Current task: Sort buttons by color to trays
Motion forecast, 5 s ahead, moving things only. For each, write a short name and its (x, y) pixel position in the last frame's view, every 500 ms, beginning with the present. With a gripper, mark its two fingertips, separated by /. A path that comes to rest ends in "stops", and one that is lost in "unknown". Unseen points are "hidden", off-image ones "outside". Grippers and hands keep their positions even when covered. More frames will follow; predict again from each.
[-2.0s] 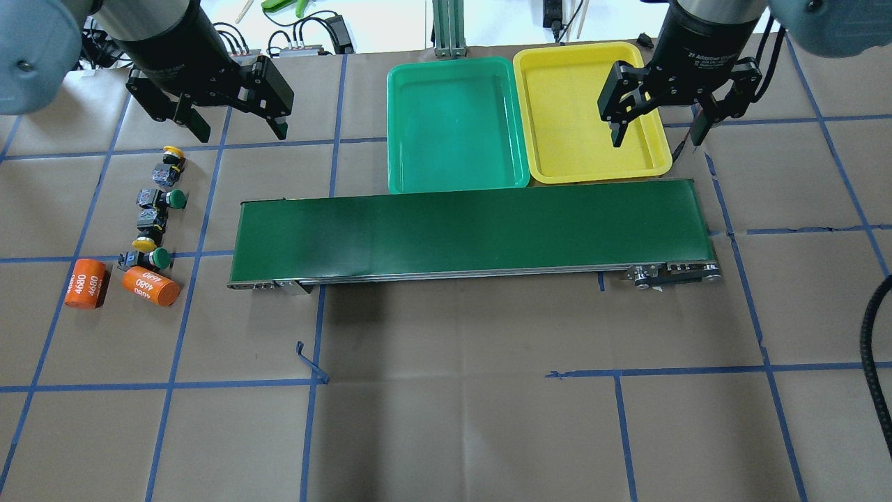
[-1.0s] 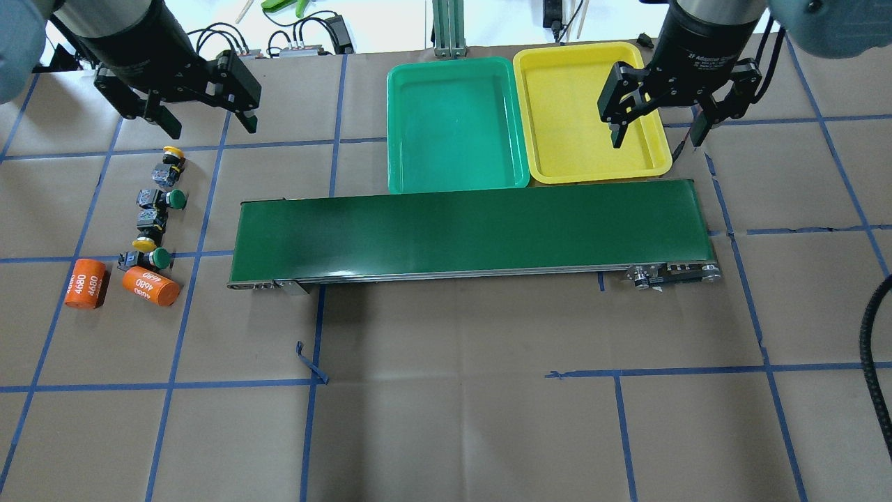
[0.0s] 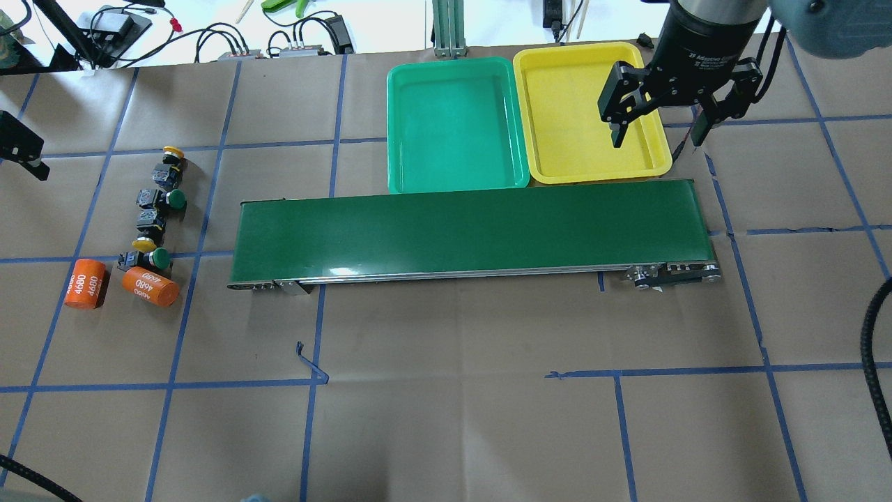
orange cylinder marked 4680: (86, 283) (86, 283) (86, 283) (86, 283) (89, 286) (74, 271) (113, 231) (174, 203) (223, 203) (256, 216) (284, 226)
robot's left gripper: outside/(48, 177) outside/(41, 213) (37, 251)/(82, 253) (65, 277)/(107, 277) (80, 283)/(108, 284) (71, 269)/(94, 271) (96, 224)/(117, 233) (174, 190)/(188, 208) (236, 192)/(237, 216) (261, 211)/(256, 235) (278, 205)/(272, 235)
robot's right gripper: (618, 142)/(690, 141) (618, 142)/(690, 141) (618, 142)/(690, 141) (618, 142)/(690, 141) (618, 143)/(690, 142) (618, 145)/(690, 144) (619, 146)/(692, 145) (620, 151)/(688, 141) (626, 179)/(673, 147) (637, 199)/(651, 152) (636, 194)/(635, 143)

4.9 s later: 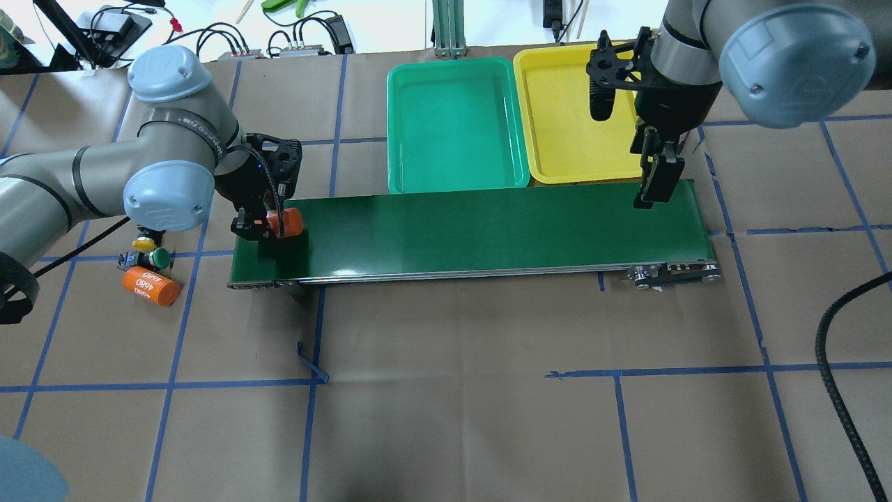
orange cylinder marked 4680: (276, 224) (306, 231) (335, 235) (364, 234) (394, 232) (424, 230) (454, 228) (484, 226) (514, 225) (544, 224) (574, 224)
orange cylinder marked 4680: (151, 286) (151, 286) (151, 286) (151, 286) (151, 286) (151, 285) (153, 279) (178, 252) (219, 221) (253, 214) (282, 224)
robot's left gripper: (278, 210)/(273, 235) (245, 190)/(239, 234) (189, 209)/(175, 254) (166, 254)/(147, 299) (162, 274)/(142, 318) (170, 276)/(151, 316) (166, 273)/(156, 296) (185, 240)/(177, 264) (222, 198)/(217, 222) (279, 215)/(277, 238) (290, 223)/(288, 247)
robot's right gripper: (639, 203)/(637, 152) (626, 195)/(630, 143) (606, 216)/(606, 164) (615, 220)/(606, 168) (623, 225)/(611, 173) (630, 224)/(616, 173) (631, 222)/(617, 170) (629, 222)/(615, 171) (626, 223)/(613, 171) (603, 220)/(591, 168) (599, 220)/(587, 169)

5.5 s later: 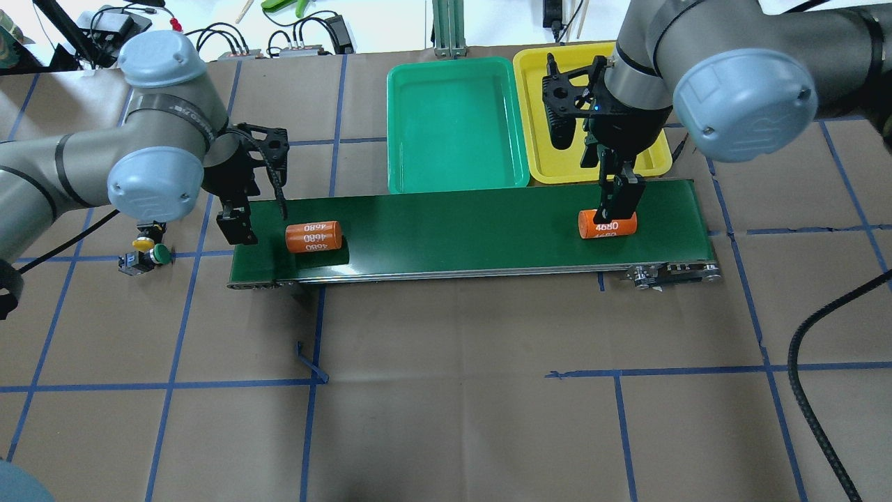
orange cylinder marked 4680: (608, 223) (638, 222) (668, 221) (701, 222) (735, 230) (762, 229) stops
orange cylinder marked 4680: (314, 236) (342, 235) (370, 233) (401, 232) (429, 230) (457, 228) (486, 227) (515, 226) (545, 225) (576, 225) (607, 223)
green push button: (145, 259) (145, 259) (145, 259) (145, 259) (145, 259) (153, 255) (186, 244) (219, 233) (259, 233) (305, 239) (334, 239)
yellow push button: (149, 230) (149, 230) (149, 230) (149, 230) (151, 230) (154, 232) (148, 238) (142, 244) hidden hidden (139, 247)
robot's left gripper: (255, 197)/(254, 241) (170, 206)/(170, 249) (124, 226)/(126, 267) (123, 240)/(124, 280) (140, 250)/(141, 290) (150, 261)/(150, 288) (144, 250)/(145, 265) (205, 224)/(205, 241) (274, 225)/(274, 242) (270, 214)/(268, 251) (186, 212)/(184, 258)

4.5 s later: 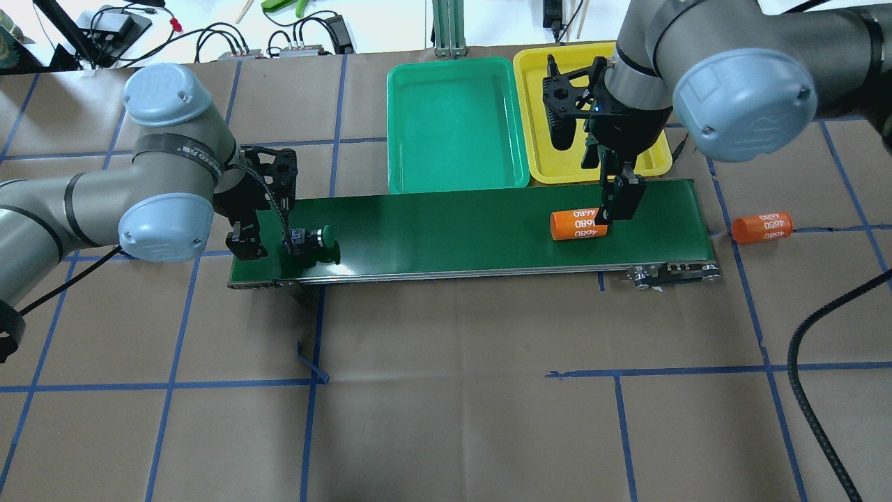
orange cylinder marked 4680: (578, 224) (609, 223) (641, 222) (670, 220) (701, 218) (725, 228) stops
green push button: (308, 240) (336, 238) (366, 238) (395, 236) (426, 234) (455, 233) (485, 232) (514, 230) (543, 228) (572, 213) (594, 176)
yellow push button: hidden (139, 247) (139, 247) (139, 247) (139, 247) (137, 244) (180, 223) (247, 221) (288, 225) (314, 228) (343, 227)
robot's left gripper: (265, 212)/(263, 251) (182, 213)/(179, 259) (139, 222)/(127, 267) (136, 226)/(120, 268) (145, 233)/(130, 269) (143, 238)/(137, 256) (180, 220)/(176, 239) (258, 214)/(256, 234) (271, 213)/(271, 243) (208, 187)/(211, 229) (176, 166)/(173, 206)
robot's right gripper: (600, 220)/(589, 169) (600, 220)/(588, 169) (600, 220)/(589, 169) (599, 221)/(587, 170) (594, 225)/(583, 177) (571, 226)/(562, 180) (513, 227)/(508, 181) (510, 237)/(504, 193) (546, 243)/(540, 203) (574, 228)/(571, 212) (603, 190)/(600, 173)

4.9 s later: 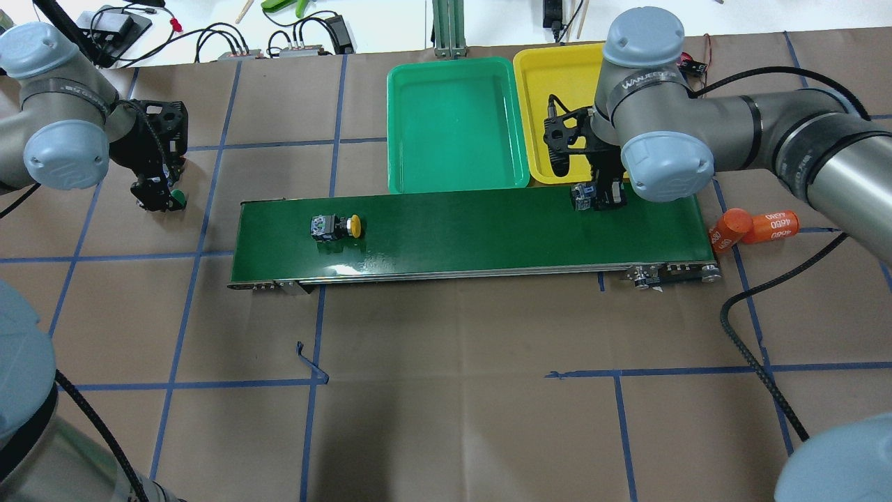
green push button: (596, 194) (585, 123) (524, 120) (479, 123) (475, 134) stops
yellow push button: (336, 227) (365, 226) (393, 224) (422, 223) (451, 221) (481, 220) (509, 219) (540, 217) (570, 215) (593, 200) (593, 157)
green push button: (162, 199) (162, 199) (162, 199) (161, 200) (159, 200) (173, 194) (224, 202) (266, 229) (290, 234) (316, 234) (345, 233)
robot's left gripper: (179, 167)/(178, 208) (161, 181)/(153, 220) (173, 192)/(161, 229) (175, 192)/(164, 224) (171, 197)/(167, 211) (184, 189)/(180, 204) (239, 199)/(237, 214) (276, 227)/(274, 242) (264, 212)/(265, 248) (178, 192)/(195, 229) (121, 178)/(154, 203)
robot's right gripper: (598, 205)/(595, 188) (587, 136)/(585, 118) (518, 117)/(517, 101) (483, 130)/(481, 103) (512, 133)/(509, 91) (553, 176)/(548, 130) (547, 210)/(545, 164) (539, 234)/(536, 190) (562, 234)/(559, 196) (593, 222)/(590, 201) (612, 178)/(609, 157)

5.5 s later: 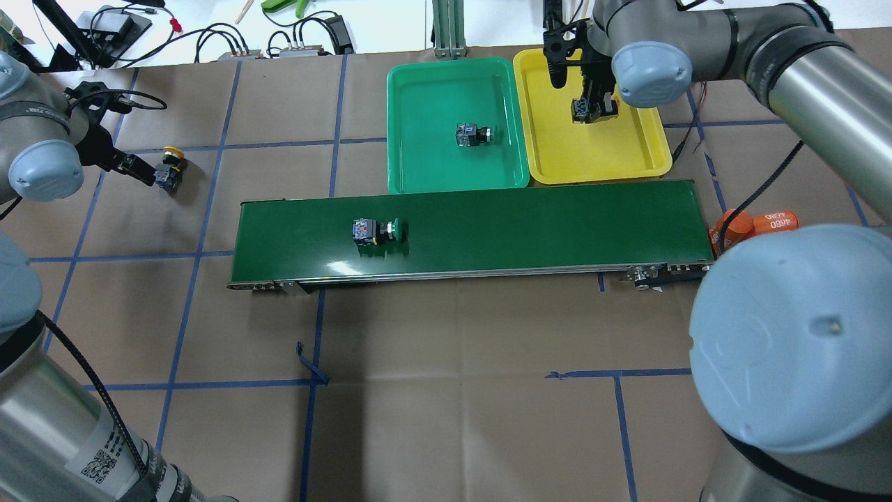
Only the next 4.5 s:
yellow push button: (594, 109) (582, 123) (570, 137) hidden hidden hidden hidden (566, 142) stops
green push button: (378, 231) (407, 230) (437, 228) (466, 227) (494, 225) (523, 222) (552, 215) (581, 208) (621, 190) (621, 130)
yellow push button: (170, 167) (170, 167) (170, 167) (169, 169) (168, 171) (180, 179) (222, 199) (264, 219) (289, 236) (317, 238)
robot's left gripper: (113, 169)/(152, 182) (128, 158)/(167, 165) (144, 156)/(179, 162) (158, 167)/(182, 171) (159, 172)/(176, 176) (176, 176)/(190, 185) (230, 183)/(238, 199) (270, 210)/(268, 230) (291, 227)/(287, 248) (290, 201)/(290, 246)
robot's right gripper: (591, 120)/(588, 101) (571, 132)/(566, 111) (577, 131)/(569, 90) (575, 157)/(570, 114) (525, 188)/(526, 143) (518, 230)/(519, 186) (552, 231)/(551, 194) (580, 221)/(579, 202) (622, 201)/(619, 181) (627, 139)/(624, 118)

